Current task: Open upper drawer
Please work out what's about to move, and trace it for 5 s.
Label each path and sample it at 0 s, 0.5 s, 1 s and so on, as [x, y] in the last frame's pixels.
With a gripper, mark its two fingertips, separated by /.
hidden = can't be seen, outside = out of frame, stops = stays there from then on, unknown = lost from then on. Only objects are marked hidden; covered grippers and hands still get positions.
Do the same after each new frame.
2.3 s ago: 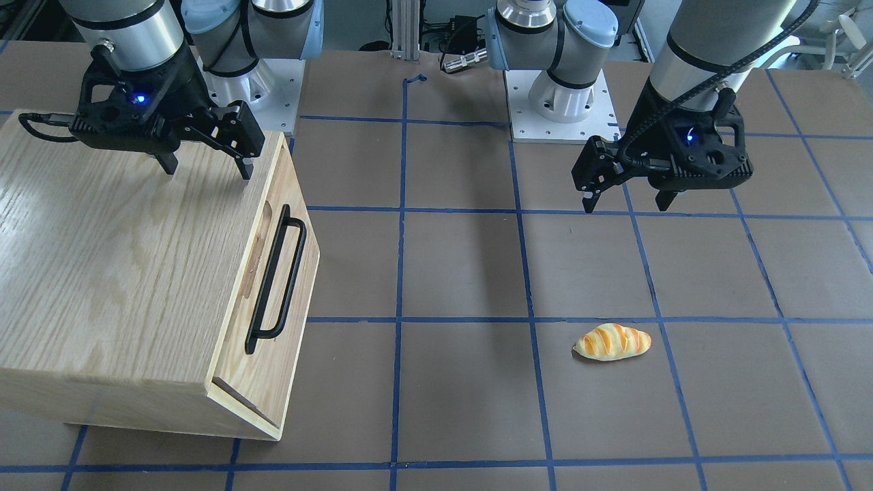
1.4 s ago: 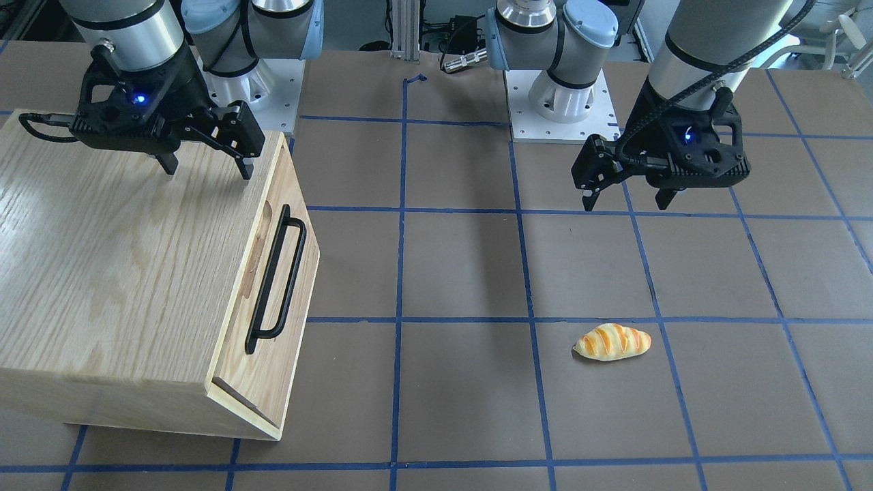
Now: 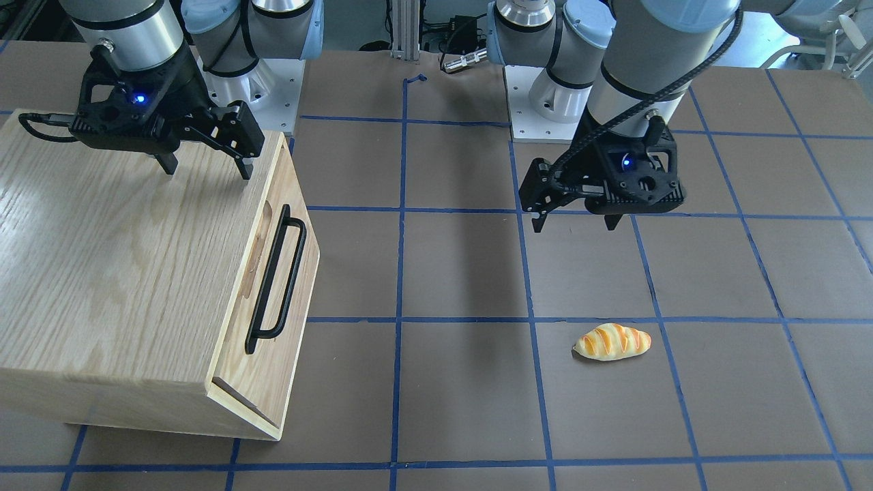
wooden upper drawer with black handle: [164, 276] [164, 276] [164, 276] [164, 276] [164, 276] [164, 276] [164, 276] [165, 276] [166, 276] [173, 276] [184, 276]
robot's left gripper: [606, 225]/[540, 227] [528, 239]/[462, 238] [455, 260]/[389, 257] [405, 268]/[338, 266] [373, 270]/[305, 268] [356, 269]/[289, 266] [349, 267]/[283, 265] [349, 271]/[284, 269] [352, 274]/[287, 272] [364, 280]/[299, 278] [374, 279]/[308, 277]

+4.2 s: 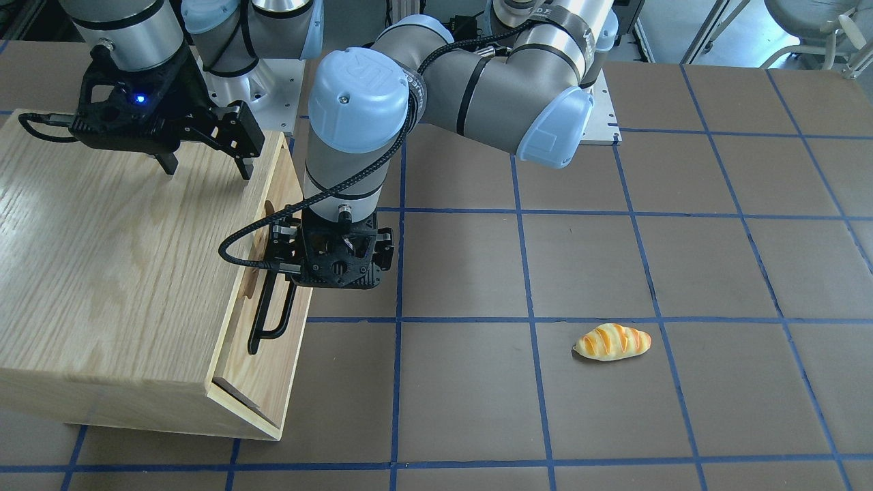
wooden upper drawer with black handle: [166, 276] [178, 276] [190, 277] [208, 278] [227, 279] [246, 281] [263, 282] [276, 283] [288, 284] [294, 284] [299, 285]
robot's left gripper: [358, 277]/[293, 275] [368, 280]/[303, 278] [381, 280]/[315, 279] [395, 284]/[328, 282] [411, 290]/[345, 289] [433, 297]/[366, 296] [449, 299]/[383, 298] [466, 303]/[400, 302] [478, 299]/[411, 298] [487, 302]/[421, 301] [492, 302]/[425, 301]

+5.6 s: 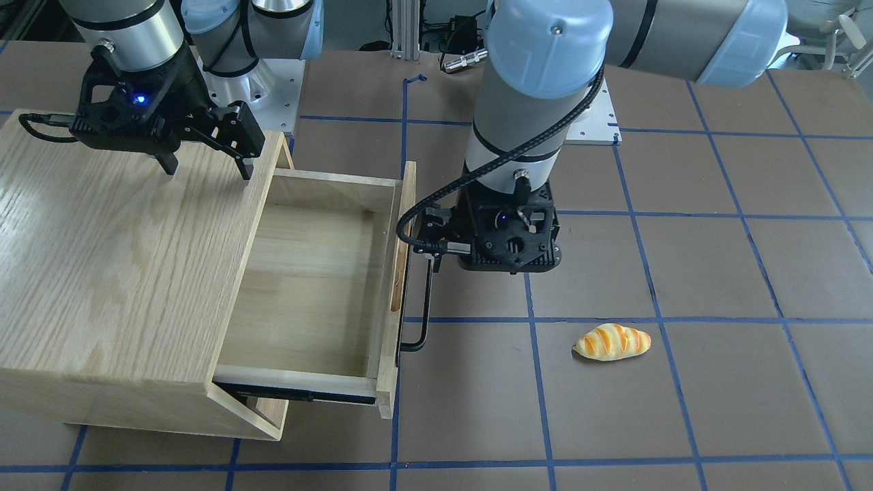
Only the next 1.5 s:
robot's left gripper: [508, 269]/[439, 268] [599, 253]/[528, 254] [662, 248]/[592, 248] [673, 221]/[604, 219]

